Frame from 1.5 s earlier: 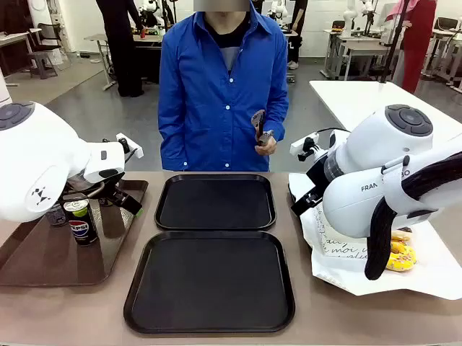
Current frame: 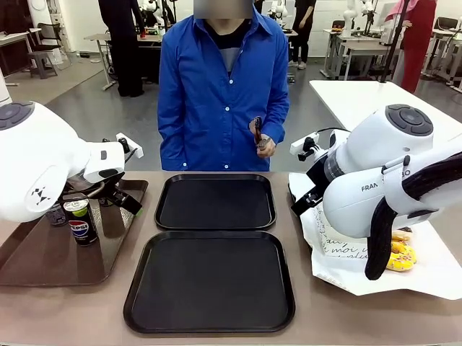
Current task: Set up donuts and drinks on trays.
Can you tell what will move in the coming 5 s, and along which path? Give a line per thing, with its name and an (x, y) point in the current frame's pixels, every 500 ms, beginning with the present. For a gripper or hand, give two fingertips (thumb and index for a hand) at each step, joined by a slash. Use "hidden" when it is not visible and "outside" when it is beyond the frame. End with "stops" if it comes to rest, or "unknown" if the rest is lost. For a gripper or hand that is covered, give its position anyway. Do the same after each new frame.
metal tongs: (259, 134) (258, 134) (258, 134) (257, 134) (255, 136) (254, 137) (254, 138) (270, 137) (320, 139) (392, 150) (405, 160)
hand on the right: (261, 140)/(257, 150) (260, 140)/(257, 150) (260, 140)/(256, 150) (260, 140)/(256, 151) (258, 141)/(255, 152) (257, 142)/(254, 153) (257, 142)/(255, 153) (273, 138)/(273, 152) (323, 135)/(326, 151) (394, 141)/(403, 156) (405, 155)/(414, 168)
robot's left gripper: (138, 213)/(115, 197) (125, 201)/(101, 183) (70, 183)/(46, 161) (73, 181)/(49, 162) (37, 130)/(36, 146) (20, 111)/(27, 149) outside outside stops
robot's right gripper: (319, 196)/(295, 212) (328, 178)/(304, 196) (387, 164)/(363, 184) (385, 166)/(362, 184) (411, 164)/(410, 155) (456, 155)/outside outside outside stops

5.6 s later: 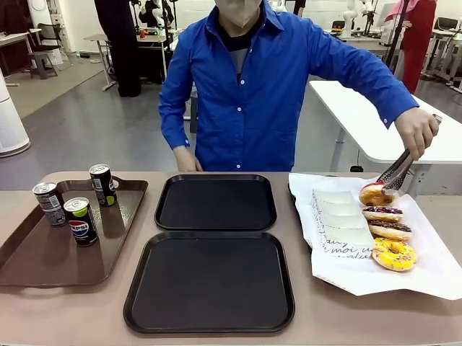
red-iced donut: (378, 195) (375, 169) (371, 139) (313, 131) (255, 122) (232, 133) (217, 149) (237, 183) (247, 204) stops
white paper donut holder: (334, 202) (334, 202) (334, 202) (289, 176) (243, 151) (227, 152) (219, 161) (237, 193) (248, 212) stops
metal tongs: (406, 156) (392, 146) (373, 133) (330, 126) (287, 120) (272, 113) (266, 107) (291, 116) (300, 122) (284, 120) (273, 118)
hand on the left: (201, 171)/(194, 177) (258, 155)/(263, 161) (314, 186)/(320, 191) (271, 162)/(276, 168) (227, 137)/(231, 145) (212, 139)/(214, 147) (204, 147)/(204, 156) (221, 180)/(224, 190) (218, 179)/(219, 188) (186, 157)/(182, 163) (167, 175)/(163, 180)
hand on the right: (409, 146)/(416, 159) (391, 138)/(404, 144) (365, 128)/(382, 135) (333, 120)/(342, 129) (302, 112)/(301, 124) (287, 108)/(285, 122) (276, 106)/(276, 120) (287, 118)/(292, 127) (288, 125)/(294, 130) (274, 122)/(279, 129) (264, 120)/(271, 127)
robot's left gripper: outside outside outside (58, 169)/(15, 175) (99, 189)/(62, 191) (97, 190)/(60, 192) (94, 189)/(57, 189) (93, 202)/(56, 200) (95, 207)/(58, 206) (96, 213)/(60, 212) (96, 217)/(61, 217)

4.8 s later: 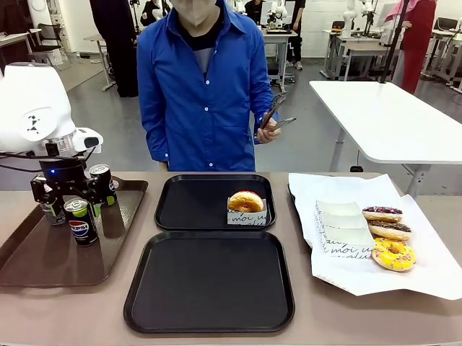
purple-iced sprinkled donut: (383, 215) (383, 215) (383, 215) (383, 214) (383, 213) (381, 208) (370, 187) (359, 166) (349, 145) (338, 124) (250, 124)
white paper donut holder: (339, 214) (339, 214) (339, 214) (339, 214) (339, 214) (337, 212) (330, 203) (323, 193) (317, 183) (310, 174) (246, 145)
black Pepsi can: (81, 221) (81, 221) (80, 221) (72, 211) (64, 201) (60, 192) (78, 188) (95, 184) (113, 179) (130, 175) (130, 176)
metal tongs: (274, 118) (271, 117) (286, 125) (333, 143) (381, 160) (416, 172) (401, 159) (385, 147) (370, 134) (355, 121) (282, 116)
hand on the left: (167, 174)/(163, 180) (167, 176)/(163, 181) outside outside outside (204, 170)/(196, 174) (228, 168)/(222, 174) (251, 166)/(247, 174) (275, 163)/(273, 174) (299, 161)/(298, 174) (230, 132)/(232, 140)
hand on the right: (265, 120)/(271, 128) (263, 119)/(270, 126) (273, 127)/(279, 134) (326, 141)/(335, 151) (379, 156)/(390, 168) (418, 165)/(431, 179) (403, 152)/(414, 167) (387, 140)/(398, 154) (371, 127)/(381, 142) (355, 115)/(365, 130) (292, 109)/(295, 120)
robot's left gripper: (96, 214)/(59, 214) (86, 222)/(76, 222) (84, 221)/(79, 221) (92, 216)/(69, 215) (71, 187)/(44, 187) (73, 191)/(46, 190) (127, 176)/(105, 172) (180, 174)/(162, 169) (161, 181)/(144, 174) (161, 181)/(144, 174) (140, 178)/(124, 170)

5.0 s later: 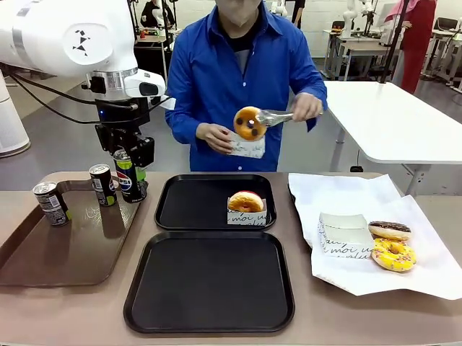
purple-iced sprinkled donut: (250, 124) (235, 133) (238, 138) (256, 259) (257, 270) (258, 280) (258, 289) stops
white paper donut holder: (246, 145) (232, 143) (239, 151) (253, 268) (254, 278) (255, 288) (256, 296) stops
black Pepsi can: (130, 176) (149, 184) (152, 181) (75, 164) (90, 165) (106, 166) (126, 168) (166, 175) (181, 187) (180, 198) (180, 200)
metal tongs: (282, 116) (268, 117) (289, 96) (321, 102) (305, 100) (289, 99) (276, 97) (275, 96) (281, 105) (331, 126) (389, 159)
hand on the left: (230, 132)/(232, 140) (220, 130)/(219, 135) (220, 137)/(220, 145) (234, 244)/(236, 265) (212, 219)/(212, 234) (190, 193)/(188, 202) (172, 173)/(167, 178) (168, 174)/(164, 179) outside outside outside
hand on the right: (292, 109)/(295, 120) (274, 107)/(276, 118) (290, 105)/(290, 115) (307, 109)/(315, 115) (293, 109)/(299, 115) (279, 108)/(283, 115) (267, 108)/(271, 114) (265, 107)/(270, 112) (279, 113)/(281, 120) (329, 125)/(336, 138) (387, 150)/(402, 162)
robot's left gripper: (140, 178)/(124, 170) (159, 187)/(143, 180) (162, 184)/(145, 177) (91, 168)/(71, 158) (83, 179)/(63, 169) (77, 176)/(57, 166) (154, 163)/(138, 154) (192, 172)/(177, 165) (190, 191)/(175, 186) (189, 199)/(173, 191) (190, 202)/(168, 190)

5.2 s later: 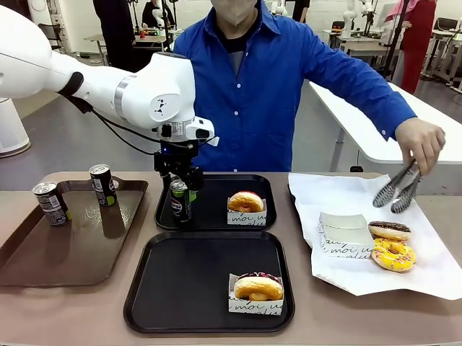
chocolate-iced donut: (390, 231) (390, 231) (390, 229) (386, 211) (371, 185) (356, 157) (352, 143) (352, 138) (320, 124) (261, 122) (229, 139)
white paper donut holder: (343, 228) (343, 228) (343, 228) (343, 228) (343, 228) (343, 228) (343, 228) (338, 215) (288, 174) (234, 155) (224, 158)
metal tongs: (408, 176) (424, 191) (422, 196) (414, 174) (379, 166) (346, 155) (338, 147) (337, 144) (319, 134) (284, 127) (268, 126)
hand on the left: outside outside outside outside (191, 166)/(188, 171) (248, 151)/(250, 159) (308, 193)/(314, 201) (318, 199)/(318, 211) (272, 162)/(273, 176) (222, 140)/(222, 150) (213, 145)/(212, 154)
hand on the right: (408, 162)/(424, 173) (422, 187)/(437, 201) (417, 192)/(430, 205) (412, 164)/(425, 176) (375, 160)/(390, 166) (339, 155)/(350, 156) (331, 147)/(341, 149) (329, 146)/(339, 148) (315, 135)/(321, 143) (290, 125)/(291, 138) (277, 123)/(277, 134)
robot's left gripper: (192, 199)/(169, 186) (188, 185)/(160, 174) (181, 177)/(147, 171) (185, 178)/(152, 172) (185, 178)/(152, 172) (161, 154)/(126, 150) (62, 135)/(25, 137) (58, 152)/(21, 157) (56, 153)/(19, 159) (52, 155)/(15, 159) (55, 168)/(19, 168)

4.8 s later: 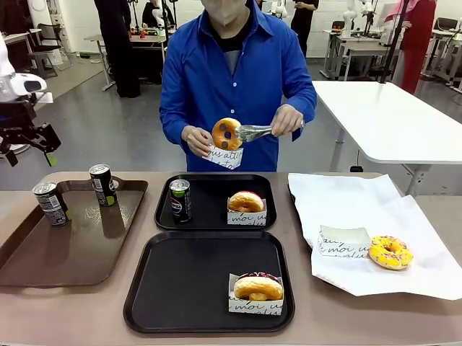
chocolate-iced donut: (228, 134) (230, 148) (239, 164) (249, 178) stops
white paper donut holder: (222, 155) (227, 162) (237, 173) (248, 185) stops
black Pepsi can: (52, 204) (52, 204) (52, 204) (52, 204) (52, 204) (52, 204) (51, 204) (49, 205) (38, 194) (16, 171) (20, 175)
metal tongs: (265, 130) (272, 121) (289, 114) (306, 112) (295, 114) (280, 111) (276, 111) (283, 116) (298, 123) (304, 128) (318, 127)
hand on the left: (213, 142)/(210, 151) (214, 150)/(215, 159) (221, 162)/(226, 171) (229, 174)/(232, 183) (196, 172)/(191, 176) (166, 171)/(161, 175) outside outside (177, 172)/(172, 177) (204, 130)/(207, 141) (275, 171)/(281, 182)
hand on the right: (274, 125)/(274, 135) (281, 121)/(281, 132) (291, 119)/(294, 127) (295, 119)/(305, 121) (283, 122)/(292, 125) (268, 119)/(276, 124) (264, 119)/(272, 124) (272, 123)/(280, 128) (283, 129)/(290, 133) (289, 133)/(297, 138) (298, 130)/(309, 136)
robot's left gripper: (52, 164)/(16, 164) (56, 176)/(21, 176) (59, 186)/(25, 185) (61, 191)/(27, 191) (62, 197)/(28, 196) (65, 199)/(32, 199) (53, 204)/(49, 204) (56, 204)/(45, 204) (50, 193)/(28, 194) (26, 168)/(1, 169) (31, 173)/(7, 174)

